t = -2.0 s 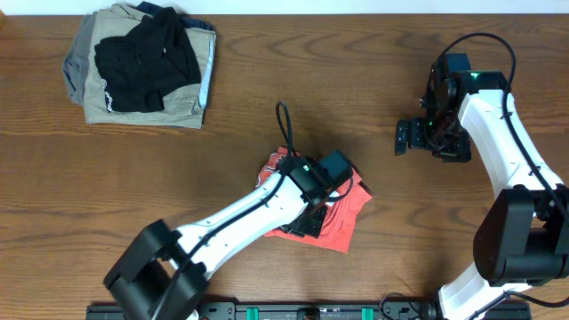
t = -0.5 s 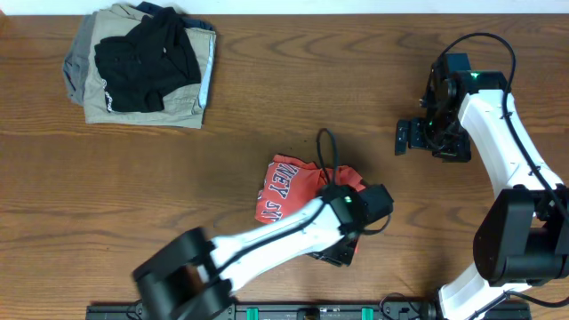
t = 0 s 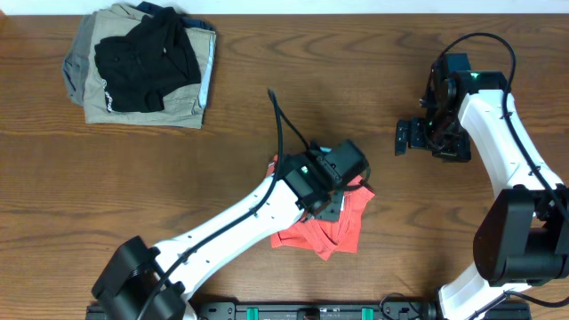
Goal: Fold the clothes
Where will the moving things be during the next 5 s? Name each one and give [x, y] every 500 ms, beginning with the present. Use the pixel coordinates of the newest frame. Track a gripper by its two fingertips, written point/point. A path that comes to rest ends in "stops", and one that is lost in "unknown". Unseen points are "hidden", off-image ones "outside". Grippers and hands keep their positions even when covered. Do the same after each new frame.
red T-shirt with lettering: [316, 205] [316, 205] [316, 205] [316, 205] [315, 206] [315, 208] [315, 208] [320, 210] [329, 215] stops
robot's left gripper: [307, 200]/[329, 205] [327, 194]/[335, 196] [319, 195]/[333, 199] [263, 190]/[289, 193] [261, 231]/[274, 232] [245, 238]/[246, 238] [278, 183]/[300, 185] [304, 182]/[318, 183] [330, 193]/[343, 196] [270, 164]/[313, 169] [249, 179]/[284, 177]

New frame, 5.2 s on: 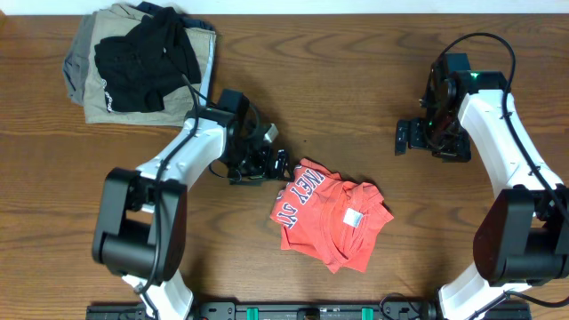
red T-shirt with lettering: [332, 216] [332, 216] [336, 212] [280, 132] [234, 79] [205, 57] [186, 55] [166, 52] [161, 53] stops
robot's left gripper: [263, 182]/[294, 180] [291, 200]/[319, 199] [298, 193]/[300, 193] [242, 116]/[244, 116] [200, 63]/[202, 63] [160, 39]/[162, 38] [128, 34]/[130, 33] [88, 56]/[103, 41] [83, 67]/[107, 42] [119, 102]/[146, 73] [164, 223]/[203, 201]

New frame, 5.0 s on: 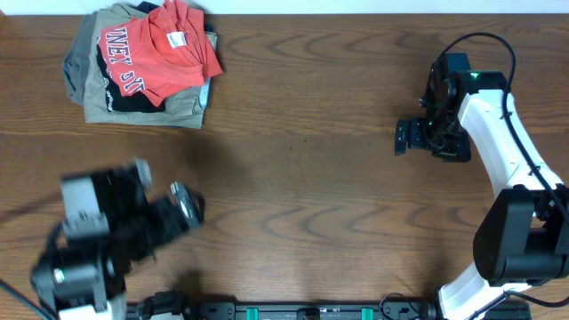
robot's left gripper: [164, 223]/[203, 201] [171, 257]/[210, 235] [179, 203]/[221, 200] [179, 178]/[220, 180] [169, 178]/[211, 178] [161, 179]/[205, 178] stops
robot's right gripper: [397, 152]/[440, 159] [397, 152]/[440, 159] [397, 152]/[440, 159] [397, 152]/[440, 159] [397, 152]/[440, 159] [397, 152]/[440, 159] [397, 152]/[440, 159] [397, 152]/[440, 159] [391, 153]/[434, 159] [374, 146]/[421, 143] [368, 121]/[414, 115]

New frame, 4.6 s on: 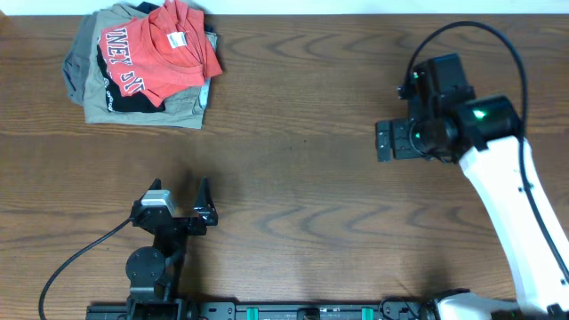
robot's right gripper: [378, 142]/[427, 139] [365, 132]/[409, 126] [377, 161]/[422, 150] [384, 177]/[428, 165] [395, 180]/[442, 170] [411, 179]/[458, 177] [412, 178]/[459, 177] [413, 179]/[462, 176] stops

